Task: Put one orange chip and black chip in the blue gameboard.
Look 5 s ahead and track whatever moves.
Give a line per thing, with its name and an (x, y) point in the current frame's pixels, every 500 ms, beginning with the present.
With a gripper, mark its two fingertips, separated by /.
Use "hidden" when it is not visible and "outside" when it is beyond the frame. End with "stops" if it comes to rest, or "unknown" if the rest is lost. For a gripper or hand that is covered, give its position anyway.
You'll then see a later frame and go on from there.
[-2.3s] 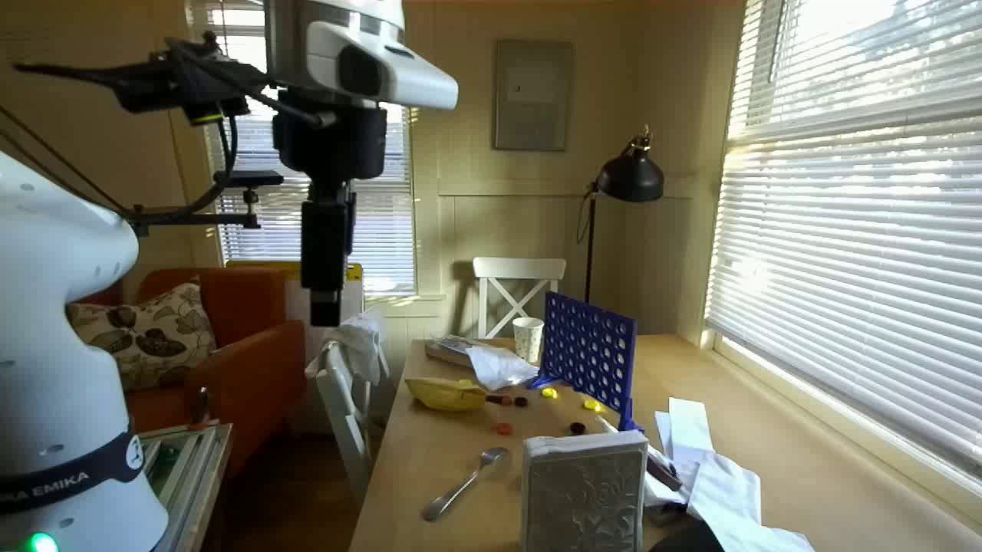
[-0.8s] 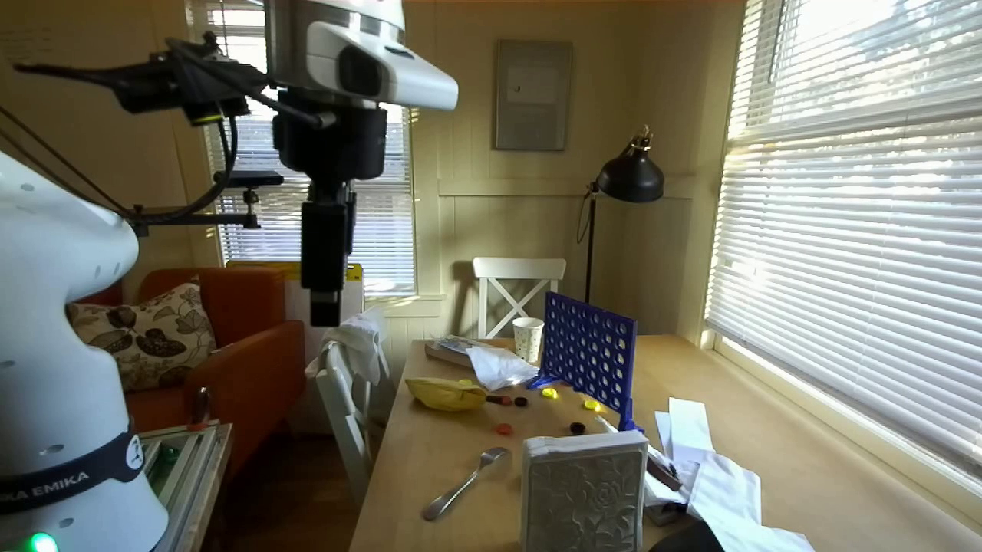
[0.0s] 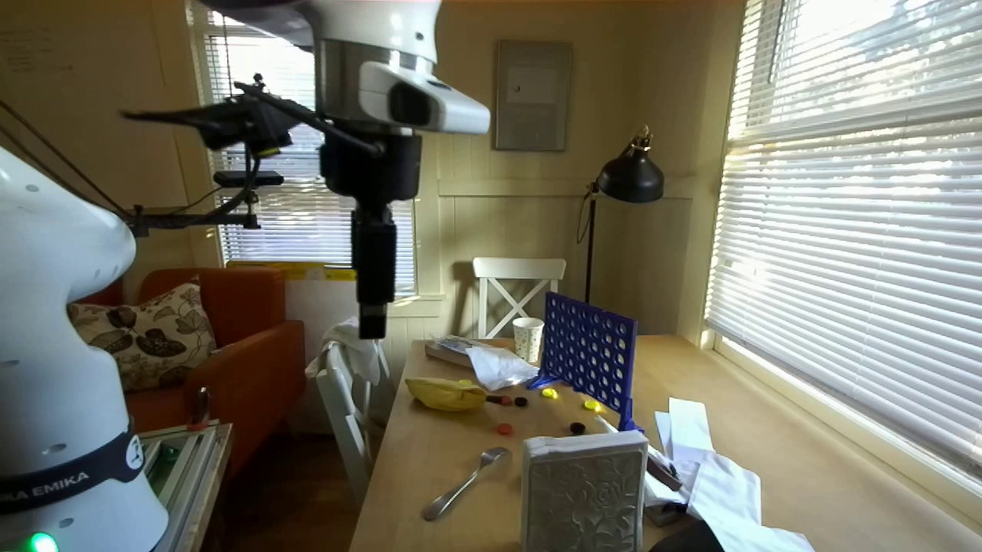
gripper: (371, 336)/(369, 295) (459, 371)/(429, 343) (459, 394)/(426, 370) (464, 393)/(430, 369) (496, 397)/(458, 384) (523, 409)/(485, 401) (523, 423)/(484, 412) (523, 429)/(491, 416) (518, 429)/(492, 415) (517, 440)/(493, 420) (522, 437)/(498, 417)

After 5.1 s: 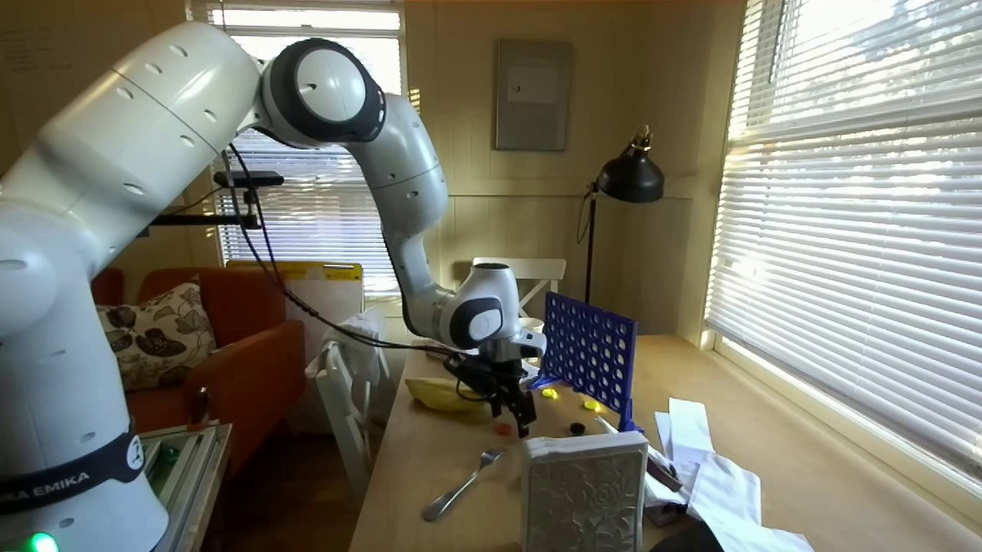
orange chip: (502, 428) (502, 428) (502, 428) (502, 428) (504, 430) (515, 418) (534, 390) (549, 364) (557, 339) (566, 313) (569, 292)
gripper: (523, 434)/(499, 416) (521, 436)/(497, 417) (521, 439)/(497, 420) (518, 440)/(495, 421) (513, 435)/(502, 426) (517, 431)/(507, 425) (537, 394)/(526, 390) (553, 354)/(542, 353) (550, 350)/(538, 350) (568, 319)/(556, 321) (571, 263)/(560, 268)

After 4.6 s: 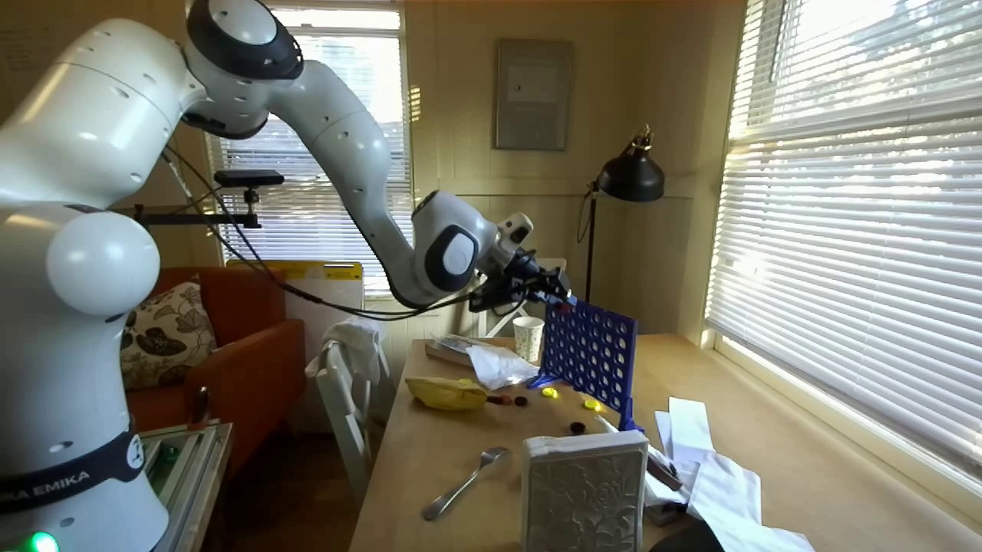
orange chip: (568, 308) (569, 288) (571, 268) (572, 278) (571, 284) (570, 288) (569, 290) (570, 292) (571, 294) stops
gripper: (572, 301)/(561, 304) (569, 259)/(559, 264) (576, 259)/(565, 261) (580, 273)/(568, 273) (578, 279)/(566, 279) (575, 284)/(563, 283) (576, 286)/(565, 285) (577, 293)/(566, 291) (578, 290)/(566, 289) (582, 293)/(570, 291) (585, 294)/(574, 292)

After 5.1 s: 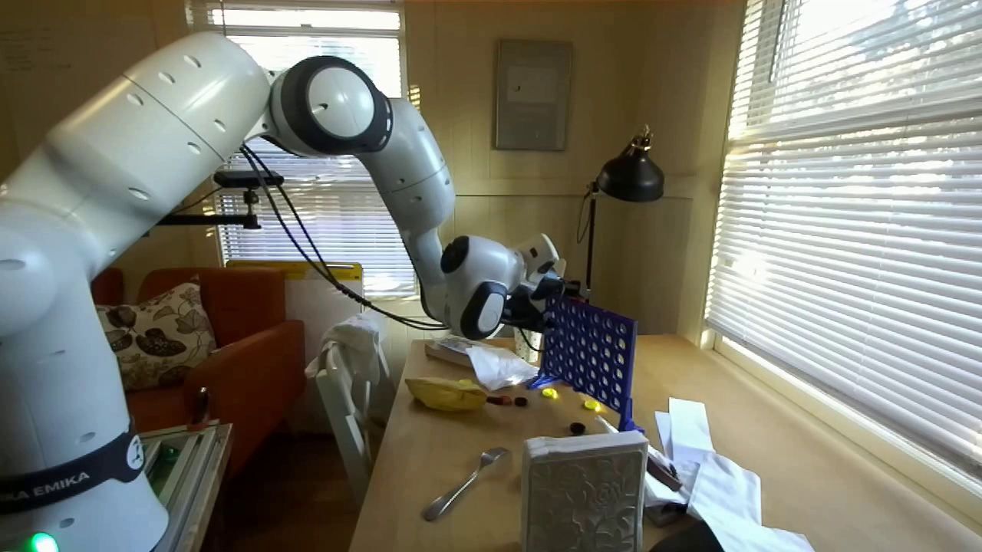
orange chip: (577, 299) (576, 298) (572, 294) (569, 292) (569, 295) (568, 299) (568, 324) (562, 371) stops
gripper: (586, 294)/(574, 293) (584, 291)/(572, 289) (579, 290)/(568, 288) (582, 286)/(571, 285) (583, 291)/(572, 289) (581, 296)/(570, 294) (583, 297)/(567, 293) (586, 296)/(558, 290) (583, 272)/(554, 270) (571, 288)/(541, 287) (548, 338)/(514, 334)

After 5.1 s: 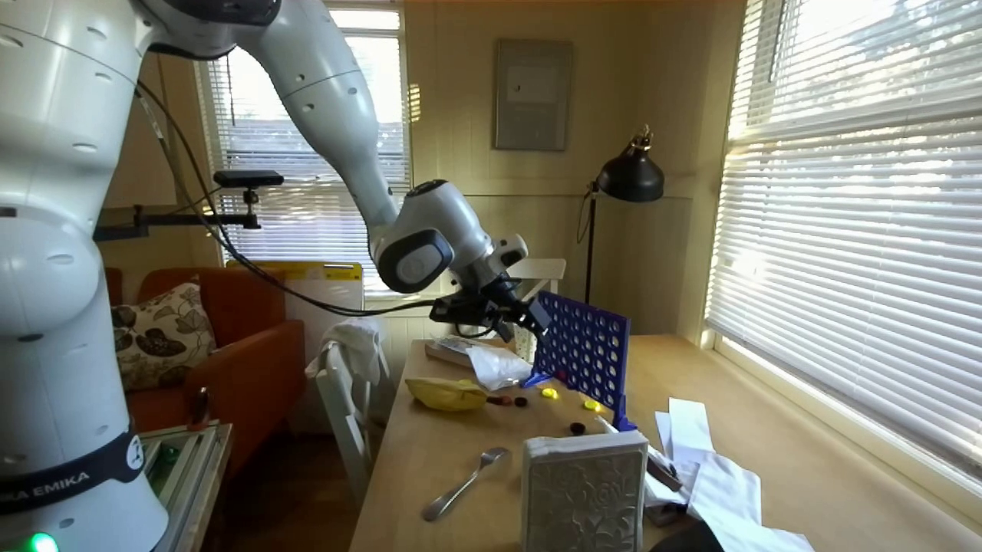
gripper: (545, 342)/(511, 339) (536, 358)/(499, 356) (538, 352)/(502, 355) (551, 362)/(514, 375) (546, 382)/(509, 393) (536, 370)/(503, 372) (530, 377)/(497, 375) (536, 384)/(506, 375) (535, 384)/(506, 373) (542, 391)/(516, 376) (530, 399)/(512, 380)

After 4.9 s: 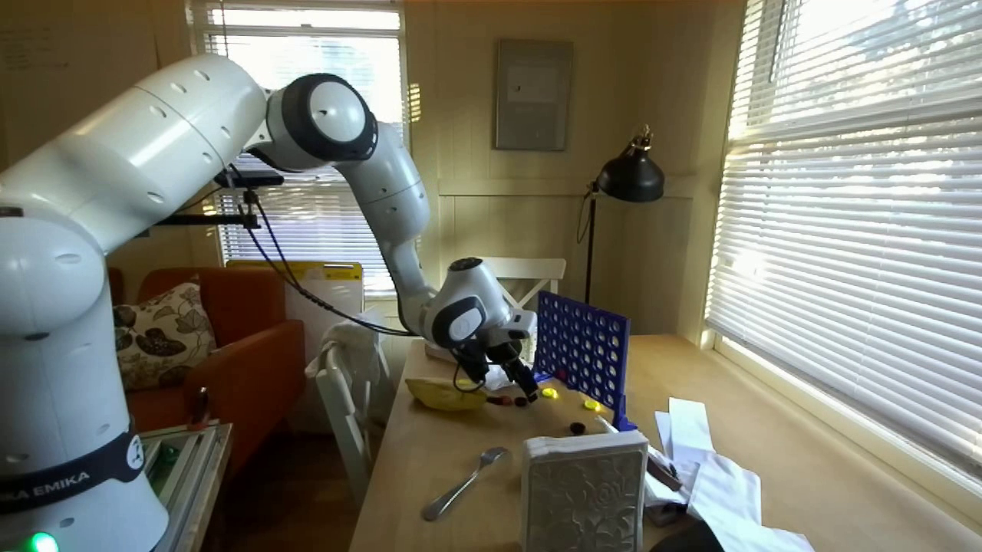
black chip: (520, 402) (520, 402) (520, 402) (520, 402) (521, 402) (522, 400) (522, 392) (524, 370) (519, 364) (510, 356) (505, 337)
gripper: (533, 398)/(515, 379) (528, 399)/(512, 380) (528, 400)/(515, 385) (531, 403)/(518, 388) (529, 404)/(518, 391) (530, 401)/(525, 395) (528, 395)/(523, 389) (533, 367)/(528, 362) (527, 363)/(521, 357) (517, 356)/(512, 351) (510, 336)/(505, 331)

